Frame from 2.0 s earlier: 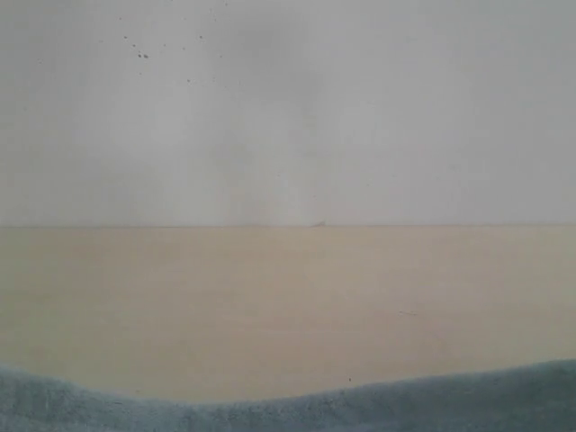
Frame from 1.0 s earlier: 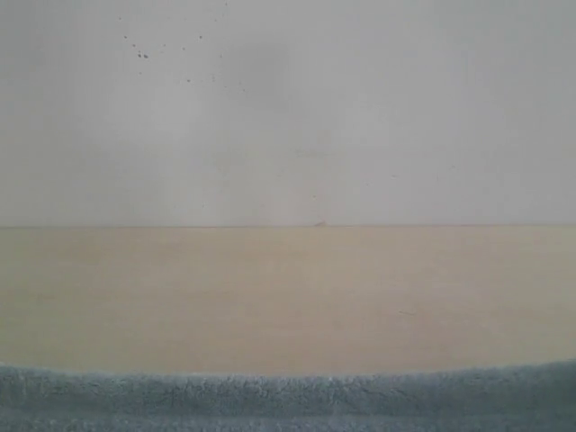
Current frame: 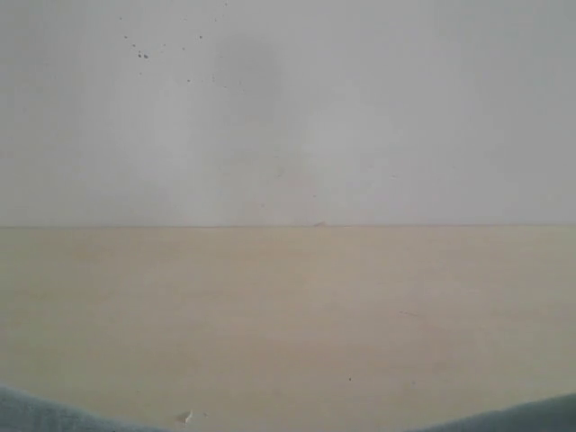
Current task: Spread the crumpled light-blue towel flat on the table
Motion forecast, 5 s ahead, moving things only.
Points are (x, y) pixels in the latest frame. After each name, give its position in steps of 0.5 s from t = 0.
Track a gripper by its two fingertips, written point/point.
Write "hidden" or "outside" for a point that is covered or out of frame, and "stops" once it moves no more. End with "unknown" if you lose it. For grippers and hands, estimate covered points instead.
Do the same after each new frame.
light-blue towel: (288, 428) (284, 382) (261, 371) (268, 377) (270, 379) (270, 379) (294, 382) (299, 381) stops
robot's left gripper: outside outside/(3, 314) outside/(8, 294) outside outside/(2, 317) outside/(2, 318) outside outside/(10, 314) outside/(14, 313) outside/(22, 308) (8, 302)/(32, 306)
robot's right gripper: outside (447, 235)/(448, 234) (369, 204)/(409, 187) (474, 232)/(474, 232) (496, 342)/(496, 342) (494, 368)/(494, 367) outside (563, 349)/(563, 349) (438, 267)/(479, 254) (385, 305)/(415, 282) (398, 313)/(411, 304)

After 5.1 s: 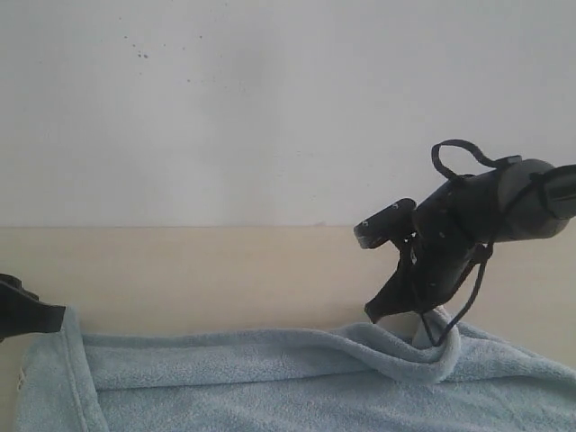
light-blue towel: (299, 381) (315, 371) (311, 375) (311, 375) (311, 375) (321, 376) (339, 378) (348, 379) stops
robot's left gripper: (9, 302)/(34, 305) (21, 304)/(45, 307) (50, 310)/(73, 315) (49, 311)/(72, 316) (49, 316)/(72, 320) (49, 316)/(72, 321) (49, 316)/(72, 321) (51, 315)/(74, 320) (113, 393)/(136, 411) outside outside
robot's right gripper: (415, 304)/(416, 304) (385, 194)/(389, 193) (439, 211)/(440, 211) (512, 351)/(512, 351) (544, 348)/(544, 348) (537, 376)/(537, 376) outside outside outside outside outside

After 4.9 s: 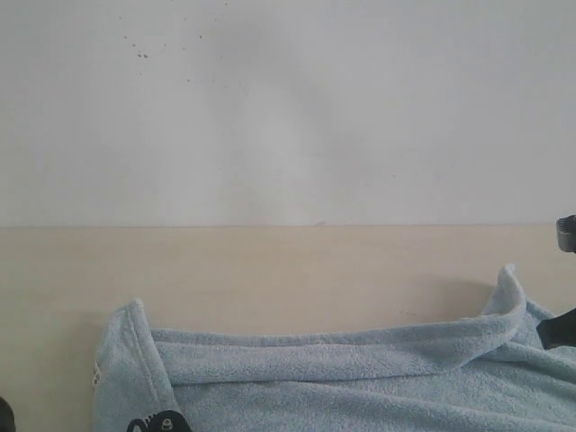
light-blue towel: (351, 379) (351, 379) (350, 380) (345, 385) (331, 391) (319, 394) (308, 395) stops
robot's left gripper: outside outside outside outside outside outside outside outside outside (21, 314)/(68, 316) (69, 292)/(102, 288)
robot's right gripper: outside outside outside outside outside outside outside outside outside (572, 371)/(573, 371) (565, 368)/(565, 368)

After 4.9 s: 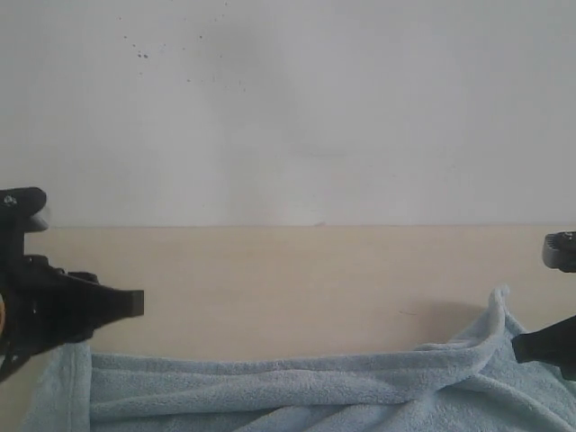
light-blue towel: (311, 395) (311, 395) (311, 395) (311, 395) (311, 395) (310, 395) (306, 395) (302, 392) (299, 391) (297, 390) (290, 388)
robot's left gripper: (81, 303)/(112, 300) (76, 311)/(112, 311) (90, 340)/(123, 340) (76, 335)/(110, 336) (75, 336)/(109, 338) (59, 351)/(92, 353) (36, 347)/(42, 348) (35, 322)/(40, 323) (42, 307)/(48, 307) (48, 304)/(54, 304) (40, 288)/(46, 288)
robot's right gripper: (566, 370)/(566, 370) (563, 365)/(563, 365) (559, 353)/(559, 353) (558, 350)/(558, 350) (557, 350)/(558, 350) (557, 350)/(557, 350) (557, 349)/(557, 349) (540, 300)/(541, 300) (476, 283)/(521, 285) (455, 296)/(497, 299) (473, 299)/(473, 299)

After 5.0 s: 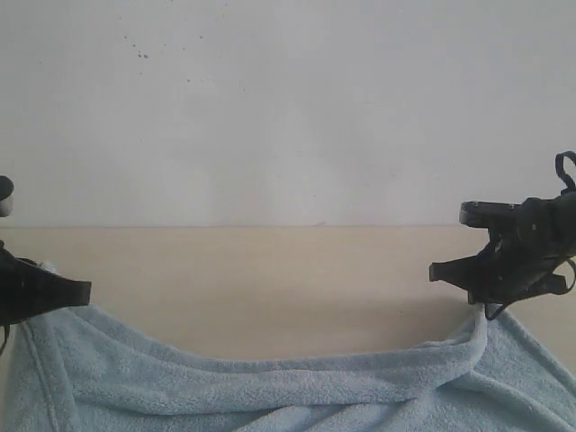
light-blue towel: (290, 388) (288, 365) (288, 370) (288, 375) (290, 382) (295, 392) (300, 401) (298, 358) (298, 359) stops
robot's left gripper: (40, 288)/(46, 288) outside outside outside outside outside outside outside (4, 266)/(52, 272) (16, 269)/(46, 271) (42, 281)/(65, 283)
robot's right gripper: (473, 299)/(473, 299) (571, 270)/(572, 270) outside outside outside outside outside (556, 249)/(557, 249) (498, 223)/(536, 216) (526, 251)/(527, 251) (523, 263)/(523, 263)

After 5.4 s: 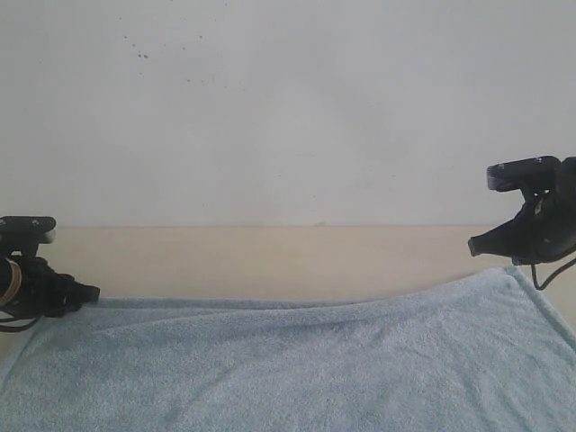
light-blue towel: (299, 363) (292, 355) stops
robot's left gripper: (64, 302)/(86, 303) (46, 293)/(68, 292) (53, 205)/(73, 202) (14, 139)/(34, 134) outside outside/(10, 192) (2, 182)/(11, 194) outside outside outside outside
robot's right gripper: (517, 259)/(517, 259) (491, 257)/(491, 257) (482, 234)/(482, 234) (538, 206)/(539, 206) outside outside outside outside outside stops

